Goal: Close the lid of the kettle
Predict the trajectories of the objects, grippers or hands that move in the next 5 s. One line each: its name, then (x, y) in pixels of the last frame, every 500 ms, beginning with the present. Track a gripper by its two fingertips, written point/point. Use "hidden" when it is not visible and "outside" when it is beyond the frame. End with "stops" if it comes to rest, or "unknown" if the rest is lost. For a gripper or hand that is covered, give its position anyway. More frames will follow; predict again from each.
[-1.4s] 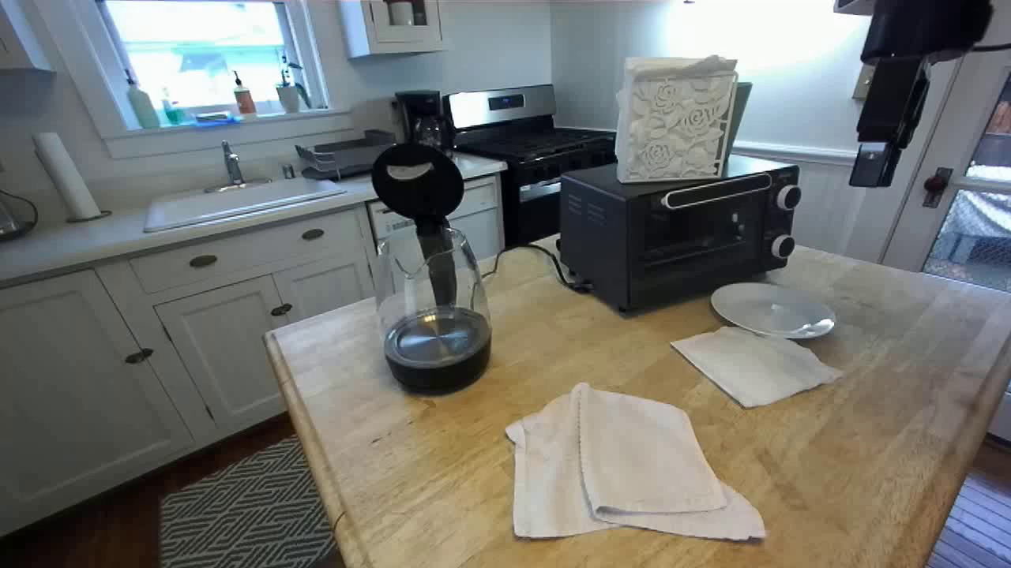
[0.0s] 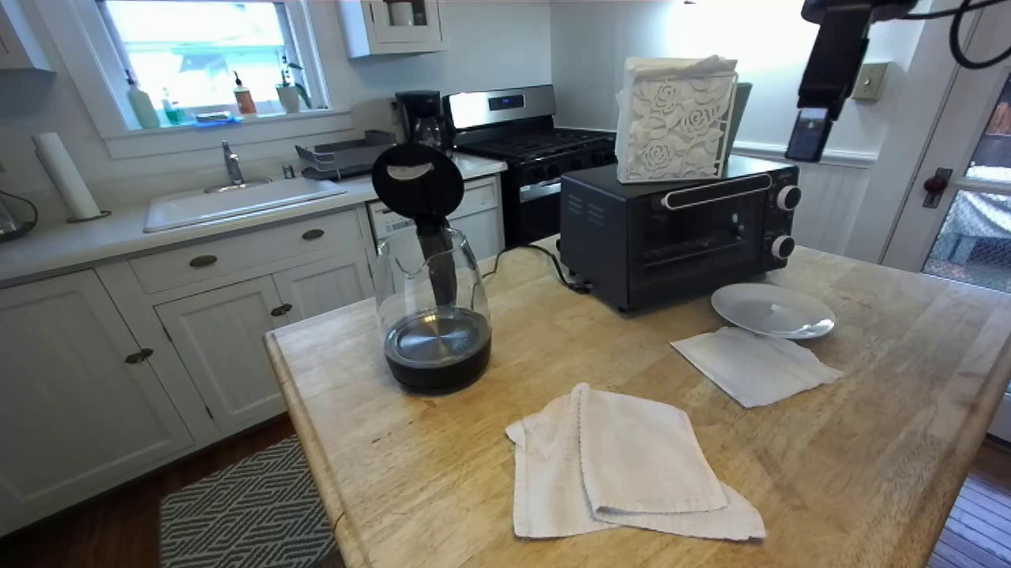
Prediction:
black kettle lid: (417, 181) (417, 181) (417, 181) (417, 181) (417, 181) (417, 181) (417, 181) (417, 189) (417, 209) (419, 230) (420, 236)
gripper: (808, 161)/(801, 161) (677, 78)/(645, 60) (585, 79)/(534, 51) (577, 78)/(525, 49) (555, 86)/(501, 57) (497, 109)/(449, 85) (443, 130)/(427, 122) (416, 154)/(415, 153) (428, 189)/(428, 188) (430, 219)/(430, 219) (426, 223)/(426, 223)

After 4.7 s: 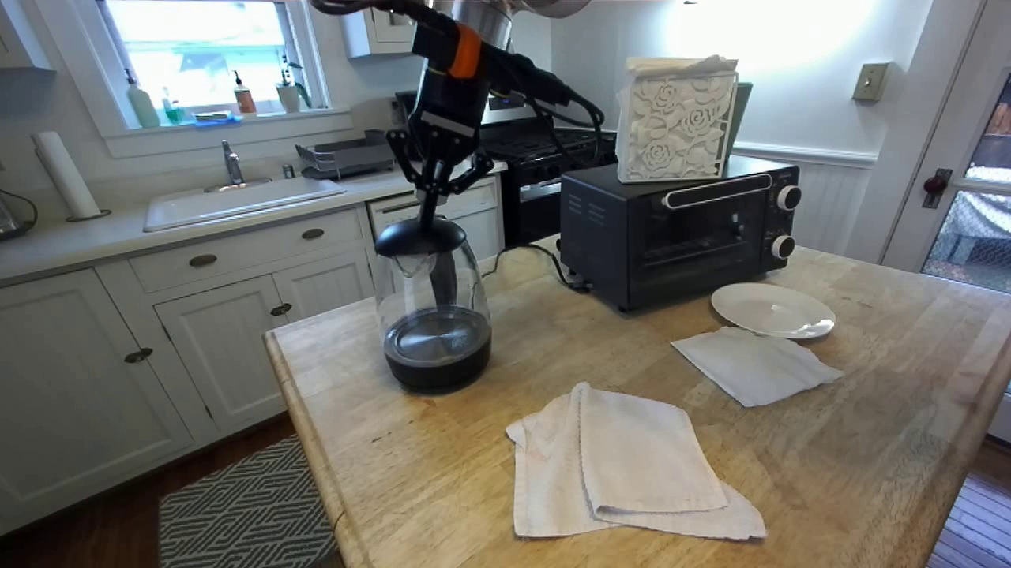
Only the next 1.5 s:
gripper: (428, 223)/(427, 223) (424, 222)/(424, 222) (425, 205)/(424, 205) (500, 168)/(481, 168)

